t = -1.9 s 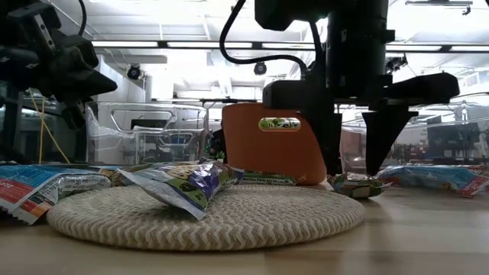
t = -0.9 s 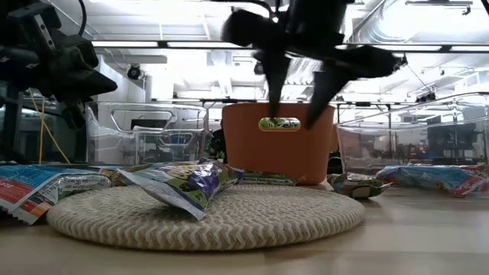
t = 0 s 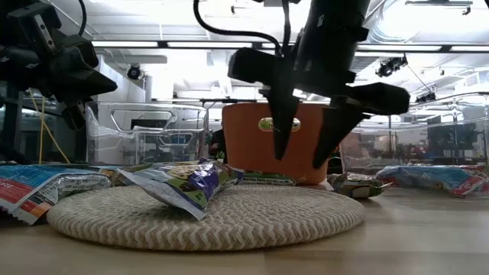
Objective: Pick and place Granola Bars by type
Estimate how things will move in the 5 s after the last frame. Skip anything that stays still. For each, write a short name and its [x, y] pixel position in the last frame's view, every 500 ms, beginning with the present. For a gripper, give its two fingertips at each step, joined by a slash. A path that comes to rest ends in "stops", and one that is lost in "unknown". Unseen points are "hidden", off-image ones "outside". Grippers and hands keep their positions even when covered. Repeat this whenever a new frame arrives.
green and orange granola bar: [358, 186] [358, 186] [358, 186] [359, 186] [356, 186] [352, 186] [350, 186] [346, 175] [302, 110] [223, 15] [211, 7]
clear plastic bin: [418, 147] [418, 147] [418, 147] [418, 147] [421, 148] [425, 149] stops
blue and red granola bar: [431, 179] [431, 179] [431, 179] [431, 179] [436, 178] [442, 178] [446, 177] stops
robot's right gripper: [278, 159]/[310, 166] [310, 165]/[342, 167] [286, 160]/[317, 166] [288, 175]/[320, 181] [325, 165]/[355, 166] [328, 193]/[361, 197] [328, 195]/[360, 199] [332, 189]/[347, 192] [288, 116]/[297, 122] outside/[204, 9] outside/[198, 4]

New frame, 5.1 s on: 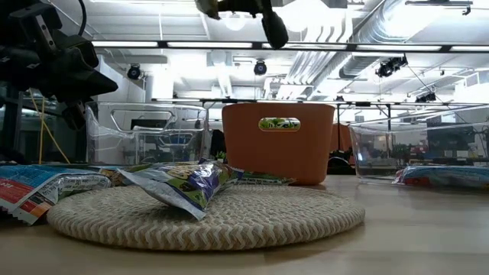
green and orange granola bar: [209, 5] [265, 12] hidden hidden hidden hidden hidden hidden hidden hidden hidden
robot's right gripper: outside/[202, 5] [257, 13]/[260, 18] [271, 65]/[275, 69] [282, 109]/[286, 112] [283, 117]/[292, 121] [247, 84]/[258, 94] [235, 25]/[236, 39] [266, 39]/[265, 50] [288, 68]/[292, 81] [288, 92]/[288, 105] [271, 93]/[272, 107]

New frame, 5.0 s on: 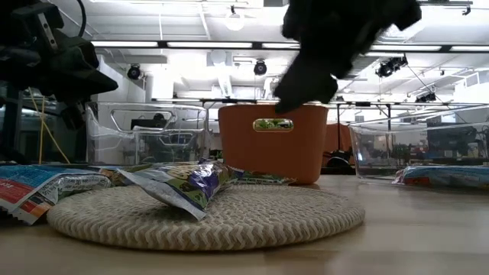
green granola bar: [258, 179] [258, 179] [258, 179] [258, 179] [258, 179] [258, 179] [258, 179] [258, 179] [254, 179] [249, 179] [242, 179]
robot's right gripper: [271, 93]/[272, 107] [252, 124]/[257, 131] [236, 149]/[248, 148] [240, 147]/[252, 145] [248, 140]/[268, 143] [247, 124]/[273, 127] [251, 171]/[276, 173] [285, 186]/[308, 183] [280, 177]/[303, 174] [264, 180]/[289, 181] [262, 182]/[284, 179]

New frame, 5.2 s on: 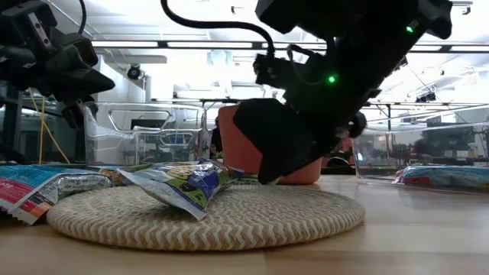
green granola bar: [240, 179] [223, 178] [212, 177] [211, 174] [208, 167] [215, 171] [223, 178] stops
round woven mat: [206, 215] [197, 218] [191, 220] stops
blue and red granola bar: [43, 189] [36, 189] [32, 189] stops
robot's right gripper: [260, 180]/[279, 172] [236, 188]/[248, 177] [236, 189]/[246, 179] [241, 190]/[243, 189] [248, 182]/[248, 182] [241, 140]/[241, 140] [214, 124]/[214, 124] [200, 143]/[208, 142] [208, 158]/[216, 154] [208, 158]/[216, 153] [209, 155]/[216, 146]

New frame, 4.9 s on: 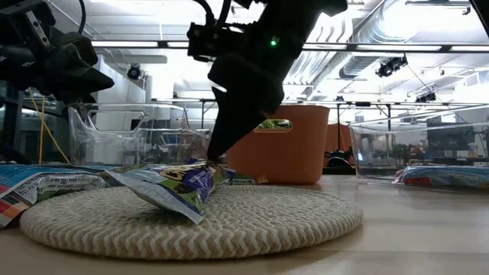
green granola bar: [223, 178] [223, 178] [223, 178] [222, 178] [220, 177] [217, 177] [213, 170] [204, 125] [216, 74] [260, 70] hidden
robot's right gripper: [208, 157]/[216, 149] [184, 135]/[194, 129] [189, 162]/[201, 152] [200, 170]/[210, 159] [203, 189]/[215, 178] [205, 192]/[214, 188] [210, 179]/[214, 178] [194, 136]/[199, 137] [200, 54]/[206, 57] [253, 73]/[258, 75] [273, 107]/[279, 108]

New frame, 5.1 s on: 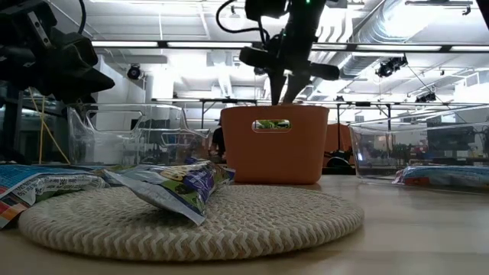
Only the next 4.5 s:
robot's right gripper: [274, 109]/[281, 110] [271, 108]/[280, 110] [225, 46]/[232, 54] outside outside outside outside [171, 2]/[180, 13] [175, 89]/[210, 120] [182, 116]/[235, 153]

